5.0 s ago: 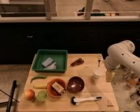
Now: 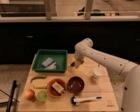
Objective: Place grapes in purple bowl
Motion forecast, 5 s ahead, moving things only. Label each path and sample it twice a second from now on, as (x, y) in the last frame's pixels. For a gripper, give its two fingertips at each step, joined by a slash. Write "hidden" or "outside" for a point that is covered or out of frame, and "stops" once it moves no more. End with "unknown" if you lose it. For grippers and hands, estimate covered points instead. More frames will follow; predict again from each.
robot's right gripper: (76, 68)/(75, 56) (75, 67)/(74, 55) (75, 67)/(74, 55) (75, 66)/(74, 55) (75, 66)/(74, 55) (74, 66)/(74, 55) (74, 66)/(74, 55) (74, 66)/(75, 55) (75, 67)/(75, 56) (75, 68)/(75, 57) (75, 68)/(75, 57)

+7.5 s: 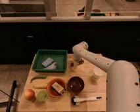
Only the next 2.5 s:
robot's right gripper: (75, 68)/(74, 57) (75, 69)/(74, 58) (76, 68)/(76, 59) (76, 65)/(76, 63) (76, 64)/(76, 63) (77, 62)/(77, 61)

